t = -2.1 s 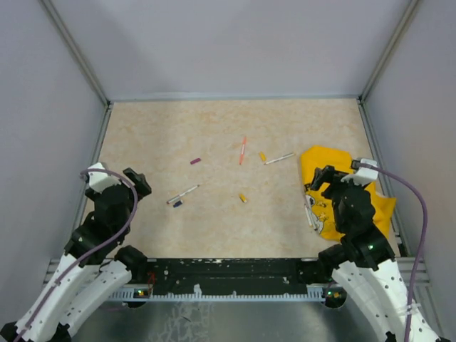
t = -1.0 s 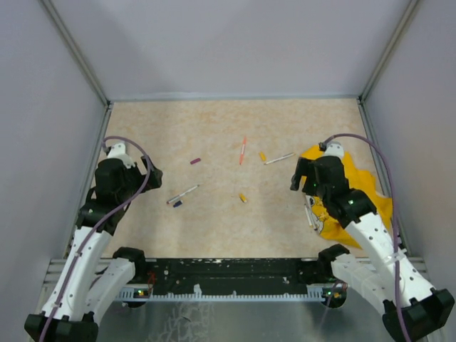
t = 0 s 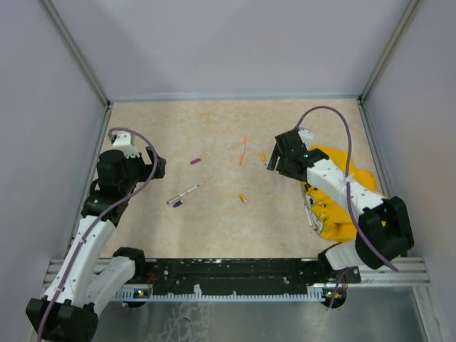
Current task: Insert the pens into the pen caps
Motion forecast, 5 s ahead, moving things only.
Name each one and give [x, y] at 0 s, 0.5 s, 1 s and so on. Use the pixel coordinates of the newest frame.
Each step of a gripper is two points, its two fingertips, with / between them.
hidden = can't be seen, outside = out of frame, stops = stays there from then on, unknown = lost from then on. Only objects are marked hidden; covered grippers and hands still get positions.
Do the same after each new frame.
white pen: [279, 159] [279, 159] [279, 159] [279, 159] [279, 159] [280, 160] [281, 161] [281, 169] [281, 179] [281, 185] [279, 188]
robot's right gripper: [273, 167]/[292, 173] [268, 153]/[284, 157] [273, 146]/[290, 143] [267, 153]/[285, 148] [268, 155]/[286, 151] [269, 155]/[287, 152] [271, 158]/[289, 157] [272, 165]/[291, 164] [267, 178]/[285, 173] [270, 184]/[281, 180] [275, 188]/[280, 187]

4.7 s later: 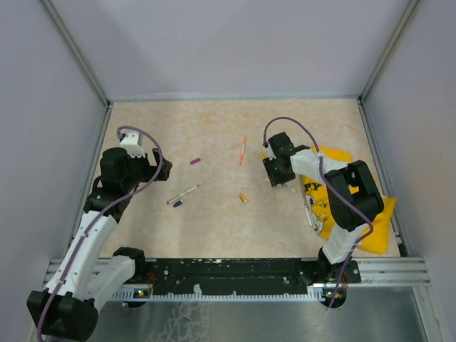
white pen: [280, 185] [278, 190] [280, 197] [269, 191] [257, 189] [245, 189] [237, 191] [234, 187] [230, 183] [215, 176] [204, 172]
robot's left gripper: [148, 163]/[170, 163] [148, 163]/[170, 163] [148, 166]/[170, 164] [174, 176]/[192, 179] [213, 192]/[228, 198] [231, 201]/[242, 206] [236, 199]/[241, 201] [236, 197]/[237, 198] [232, 193]/[233, 193] [217, 187]/[218, 187] [201, 182]/[202, 182]
robot's right gripper: [273, 186]/[281, 183] [276, 190]/[278, 190] [279, 196]/[280, 196] [271, 186]/[272, 187] [251, 189]/[252, 190] [238, 189]/[239, 190] [237, 191]/[237, 191] [238, 188]/[243, 190] [256, 176]/[267, 178] [268, 162]/[280, 164] [258, 154]/[269, 154]

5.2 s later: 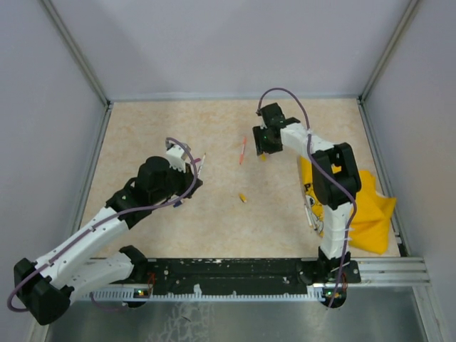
yellow pen cap: [262, 156] [263, 156] [265, 157] [266, 159] hidden [247, 184] [249, 187] hidden hidden hidden hidden
robot's left gripper: [201, 182]/[201, 182] [198, 182]/[199, 182] [192, 181]/[193, 181] stops
robot's right gripper: [259, 155]/[269, 153] [260, 158]/[268, 156] [263, 160]/[265, 159] [266, 164]/[268, 164] [252, 174]/[254, 173] [247, 184]/[248, 183] [248, 188]/[251, 185] [245, 189]/[251, 185] [232, 194]/[248, 192] [233, 195]/[249, 195] [235, 191]/[252, 190]

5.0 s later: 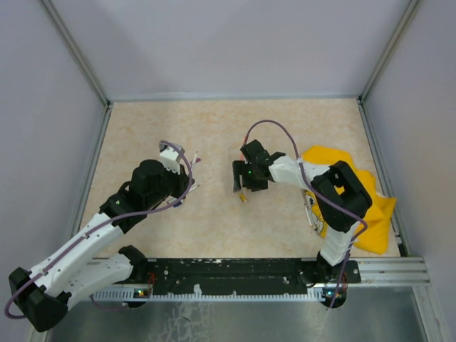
white pen: [192, 168] [192, 168] [193, 169] [194, 170] [194, 166] [193, 157] [194, 151] [203, 155] [221, 163] [237, 169] [240, 170]
yellow pen cap: hidden [248, 183] [250, 182] [251, 182] [254, 184] [256, 181] [254, 161] [256, 145] stops
robot's left gripper: [192, 179]/[193, 180] [192, 180]/[193, 180] [194, 180]/[195, 181] [195, 181]/[196, 181] [194, 180]/[195, 180] [192, 166]/[193, 166] [197, 160]/[198, 161] [200, 164]/[201, 164] [229, 176]/[230, 177] [240, 180]/[241, 181] [243, 182]/[243, 183]
robot's right gripper: [235, 190]/[252, 190] [235, 183]/[251, 181] [245, 181]/[251, 180] [250, 180]/[253, 179] [252, 180]/[253, 180] [254, 179]/[255, 179] [252, 158]/[253, 158] [259, 141]/[260, 141] [257, 140]/[258, 140] [255, 139]/[255, 139] [254, 140]/[254, 139]

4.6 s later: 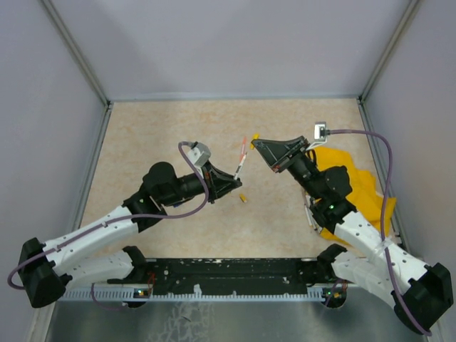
yellow pen cap: [254, 141] [252, 143] [251, 145] [253, 143] [254, 143] [254, 144] [253, 146] [251, 147] [248, 146] [248, 150] [248, 153]
robot's left gripper: [241, 181]/[242, 182] [243, 182]/[243, 183] [243, 181]/[243, 182] [244, 181]/[245, 182] [245, 182]/[246, 183] [246, 181]/[246, 182] [246, 179]/[247, 180] [249, 177]/[250, 178] [247, 172]/[247, 173] [247, 178]/[247, 179] [247, 180]/[247, 181]
robot's right gripper: [255, 139]/[255, 138] [253, 140]/[254, 140] [252, 142]/[252, 142] [253, 141]/[253, 141] [254, 141]/[254, 141] [256, 140]/[256, 140] [253, 144]/[253, 144] [251, 148]/[251, 147] [254, 152]/[258, 146] [258, 125]/[263, 121] [241, 138]/[245, 135]

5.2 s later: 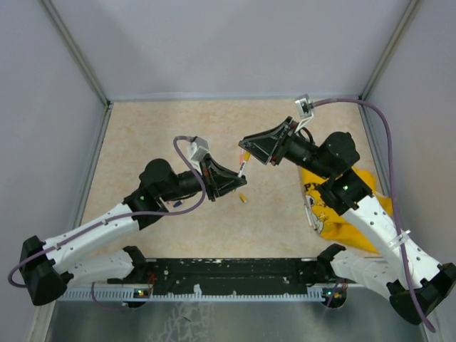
white pen: [241, 173] [239, 172] [241, 171] [245, 178] [250, 179] [252, 160] [228, 176] [222, 186] [223, 173] [227, 173] hidden
yellow pen cap: [247, 153] [244, 152] [245, 152] [248, 160] [254, 161] [256, 140] [230, 158] [225, 168] [227, 157] hidden hidden
robot's left gripper: [246, 179]/[247, 180] [245, 177]/[246, 178] [247, 174]/[247, 175] [250, 180]/[251, 181] [256, 183]/[256, 184] [260, 166]/[261, 167] [236, 181]/[236, 182] [228, 191]/[229, 192] [224, 182]/[225, 183] [229, 179]/[230, 179] [214, 170]/[215, 170]
robot's right gripper: [240, 141]/[243, 137] [240, 143]/[241, 142] [240, 143]/[241, 142] [240, 153]/[241, 152] [249, 155]/[250, 154] [253, 150]/[257, 146] [263, 170]/[268, 166] [260, 172]/[268, 171] [260, 174]/[269, 174] [262, 184]/[270, 184] [263, 186]/[271, 185]

